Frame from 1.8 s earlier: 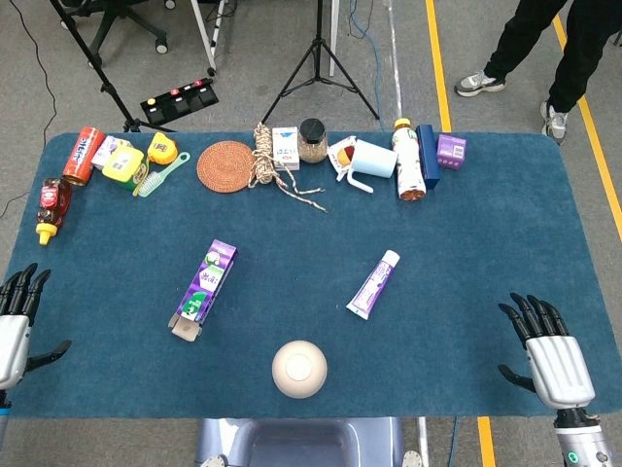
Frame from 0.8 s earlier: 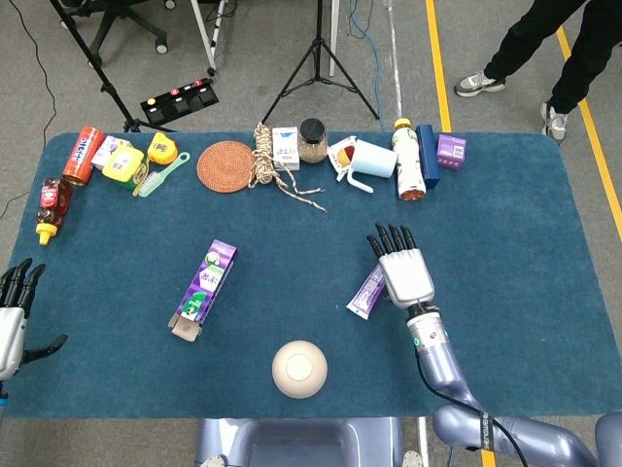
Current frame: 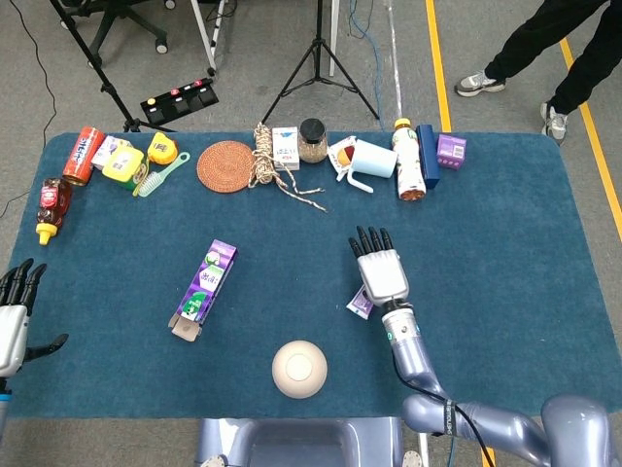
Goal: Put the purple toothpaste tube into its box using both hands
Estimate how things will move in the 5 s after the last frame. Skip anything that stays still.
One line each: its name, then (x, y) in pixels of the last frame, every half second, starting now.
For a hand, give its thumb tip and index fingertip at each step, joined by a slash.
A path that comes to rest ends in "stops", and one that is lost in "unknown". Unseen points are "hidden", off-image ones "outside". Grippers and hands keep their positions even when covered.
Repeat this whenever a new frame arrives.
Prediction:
purple toothpaste tube: (373, 285) (373, 285) (373, 285) (375, 286) (375, 286) hidden hidden (395, 285) hidden (404, 277) (407, 271)
right hand: (367, 290)/(350, 238) (361, 293)/(339, 243) (362, 296)/(338, 247) (376, 295)/(362, 243) (365, 297)/(345, 246) (366, 298)/(345, 245) (375, 297)/(355, 242) (376, 298)/(347, 243) (390, 297)/(367, 242) (409, 291)/(394, 233) (410, 290)/(401, 233)

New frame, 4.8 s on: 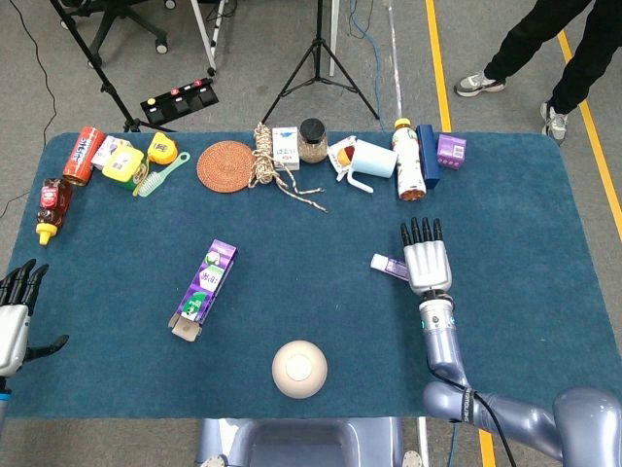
purple toothpaste tube: (407, 271) (407, 271) (407, 271) (407, 271) (406, 272) (400, 270) (409, 273) (427, 272) (447, 261) (455, 255) (460, 255)
left hand: (68, 336)/(48, 265) (68, 337)/(49, 265) (68, 337)/(49, 266) (70, 337)/(51, 266) (69, 336)/(50, 265) (70, 336)/(51, 265) (78, 327)/(67, 256) (104, 299)/(130, 241) (206, 300)/(225, 287) (207, 303)/(238, 295) (200, 301)/(244, 293)
right hand: (413, 286)/(403, 224) (404, 297)/(398, 247) (414, 293)/(409, 256) (409, 292)/(408, 262) (406, 288)/(406, 263) (402, 285)/(401, 261) (409, 286)/(411, 264) (426, 284)/(429, 262) (444, 273)/(449, 251) (452, 267)/(457, 244) (457, 266)/(463, 243)

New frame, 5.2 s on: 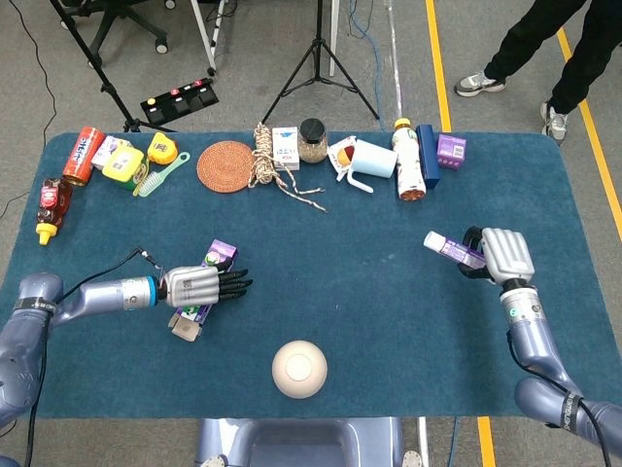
purple toothpaste tube: (463, 255) (463, 256) (453, 260) (439, 266) (420, 270) (400, 275) (382, 280) (366, 285) stops
purple toothpaste box: (205, 288) (202, 282) (189, 261) (187, 243) (220, 247) (247, 249) (264, 249) (282, 251) (286, 254) (294, 257) (300, 258)
left hand: (197, 301)/(247, 292) (189, 293)/(219, 287) (177, 275)/(206, 257) (180, 262)/(205, 233) (214, 264)/(235, 233) (240, 265)/(261, 233) (259, 266)/(279, 235) (278, 269)/(296, 239) (283, 272)/(300, 243) (290, 275)/(306, 244) (294, 276)/(311, 244)
right hand: (459, 266)/(466, 243) (459, 267)/(465, 245) (450, 271)/(456, 250) (436, 277)/(440, 255) (417, 281)/(421, 259) (398, 286)/(400, 263) (381, 292)/(381, 269) (367, 297)/(365, 273) stops

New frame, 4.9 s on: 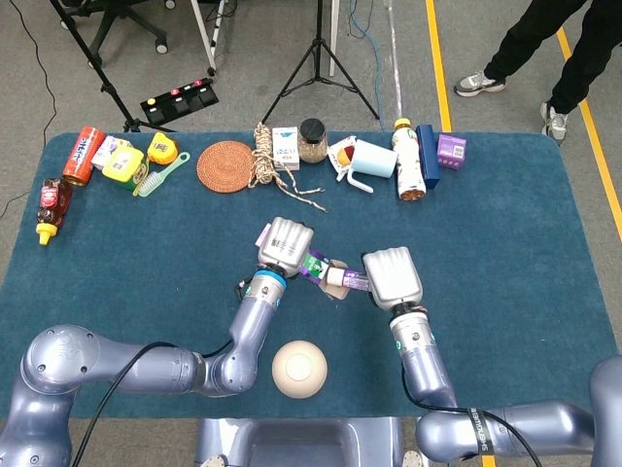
purple toothpaste tube: (367, 283) (359, 287) (348, 284) (336, 273) (331, 267) (334, 263) (345, 265) (357, 260) hidden hidden hidden
purple toothpaste box: (299, 259) (305, 259) (309, 260) (311, 258) (312, 257) (314, 255) (326, 254) (335, 248) (325, 248) (302, 258) (300, 267)
left hand: (294, 276)/(310, 244) (298, 278)/(314, 245) (303, 280)/(318, 244) (308, 280)/(320, 241) (311, 279)/(320, 240) (312, 277)/(320, 238) (317, 273)/(325, 236) (327, 267)/(334, 231) (319, 266)/(326, 231) (291, 272)/(301, 239) (286, 282)/(307, 228)
right hand: (371, 295)/(366, 271) (365, 298)/(359, 274) (354, 298)/(349, 273) (344, 292)/(344, 260) (337, 285)/(349, 238) (357, 276)/(351, 226) (394, 258)/(389, 204) (461, 226)/(469, 172) (513, 224)/(527, 173) (510, 240)/(520, 192) (510, 253)/(524, 197)

